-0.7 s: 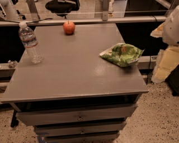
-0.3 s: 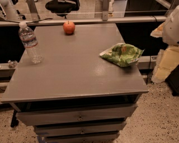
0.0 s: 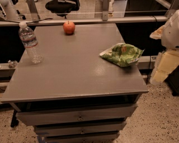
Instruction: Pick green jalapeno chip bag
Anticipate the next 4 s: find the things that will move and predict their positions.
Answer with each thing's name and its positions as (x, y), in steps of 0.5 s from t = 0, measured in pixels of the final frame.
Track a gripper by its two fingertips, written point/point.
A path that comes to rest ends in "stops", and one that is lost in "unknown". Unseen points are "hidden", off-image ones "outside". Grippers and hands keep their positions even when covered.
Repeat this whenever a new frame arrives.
green jalapeno chip bag: (122, 55) (122, 55) (122, 55) (122, 54) (120, 52) (119, 53) (119, 53) (116, 50) (114, 44)
robot gripper with yellow fingers: (154, 83)/(152, 75) (144, 78)/(143, 70) (135, 73)/(135, 65) (128, 68)/(130, 60) (124, 63)/(126, 55) (124, 59)/(125, 53) (124, 55)/(125, 52) (122, 50)/(123, 48) (119, 44)/(120, 41)

